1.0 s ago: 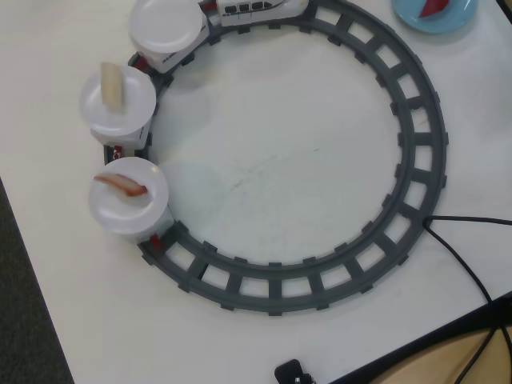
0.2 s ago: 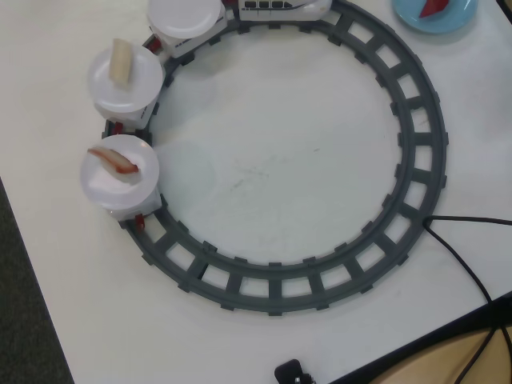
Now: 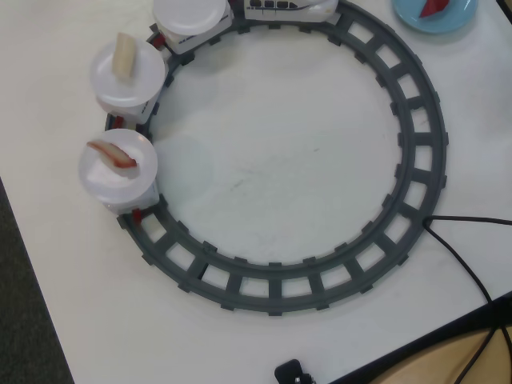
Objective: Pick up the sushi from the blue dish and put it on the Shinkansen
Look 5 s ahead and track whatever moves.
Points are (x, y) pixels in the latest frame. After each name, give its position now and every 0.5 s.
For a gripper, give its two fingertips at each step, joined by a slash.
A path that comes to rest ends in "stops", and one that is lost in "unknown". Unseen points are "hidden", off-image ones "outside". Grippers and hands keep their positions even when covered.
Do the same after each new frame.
red tuna sushi: (434, 5) (434, 5) (434, 5) (434, 5) (434, 5) (434, 5) (434, 5) (439, 7) (446, 10) hidden (489, 18)
white toy Shinkansen locomotive: (291, 0) (305, 1) (319, 5) (332, 9) (346, 15) (357, 21) (369, 29) (379, 37) (388, 45) (397, 53) (406, 62)
cream-coloured sushi: (124, 56) (132, 43) (142, 31) (153, 20) (164, 10) (175, 1) (188, 0) (196, 0) hidden hidden hidden
red-edged white sushi: (113, 155) (111, 140) (111, 124) (112, 108) (114, 94) (118, 79) (125, 65) (132, 52) (140, 39) (150, 28) (161, 17)
white robot gripper: outside outside outside outside outside (444, 0)/(466, 6) (426, 0)/(448, 12) (432, 1)/(447, 13) (439, 2)/(454, 16) outside (483, 10)/(498, 25)

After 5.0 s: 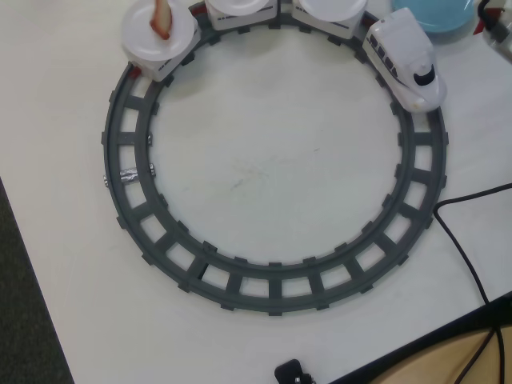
red tuna sushi: (489, 18) (456, 15) (424, 12) (401, 15) (403, 22) (406, 29) (407, 40) (412, 46) (417, 55) (426, 64) (431, 78)
white toy Shinkansen locomotive: (406, 62) (412, 76) (418, 89) (423, 103) (427, 118) (430, 132) (430, 147) (430, 162) (427, 175) (422, 190) (416, 203)
cream-coloured sushi: hidden hidden hidden hidden hidden hidden hidden hidden (371, 0) (384, 6) (396, 17)
red-edged white sushi: (161, 17) (172, 10) (184, 4) (197, 0) (211, 0) (222, 0) hidden hidden hidden hidden hidden
white robot gripper: (483, 10)/(498, 25) (451, 7)/(465, 22) (418, 4)/(432, 19) (394, 7)/(409, 22) (397, 14)/(411, 29) (399, 20)/(415, 36) (394, 26)/(417, 46) (384, 28)/(424, 52) (394, 12)/(438, 43) (482, 0)/(510, 32) outside

